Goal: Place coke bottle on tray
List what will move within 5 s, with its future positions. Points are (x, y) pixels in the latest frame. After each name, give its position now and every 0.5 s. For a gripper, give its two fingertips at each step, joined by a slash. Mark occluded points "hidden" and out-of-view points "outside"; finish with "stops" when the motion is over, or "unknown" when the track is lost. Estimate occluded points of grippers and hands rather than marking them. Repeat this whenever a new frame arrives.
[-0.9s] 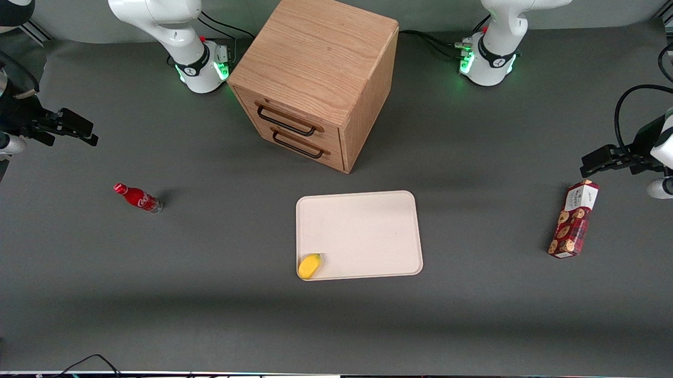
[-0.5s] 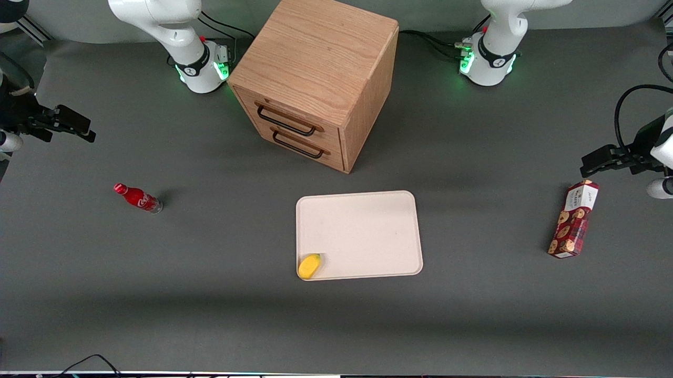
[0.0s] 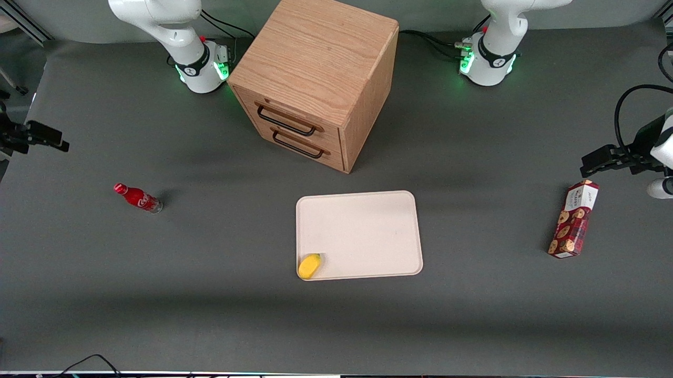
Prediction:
red coke bottle: (140, 198) (140, 198) (140, 198) (137, 199) (127, 200) (137, 192) (182, 172) (231, 187) (281, 208) (307, 218) (307, 218)
gripper: (31, 151)/(68, 150) (87, 182)/(116, 181) (99, 189)/(127, 188) (114, 193)/(128, 192) (118, 196)/(128, 196) (75, 183)/(87, 182) (141, 159)/(155, 160) (256, 195)/(267, 199) (295, 204)/(304, 209) (289, 202)/(309, 214) (232, 179)/(266, 194)

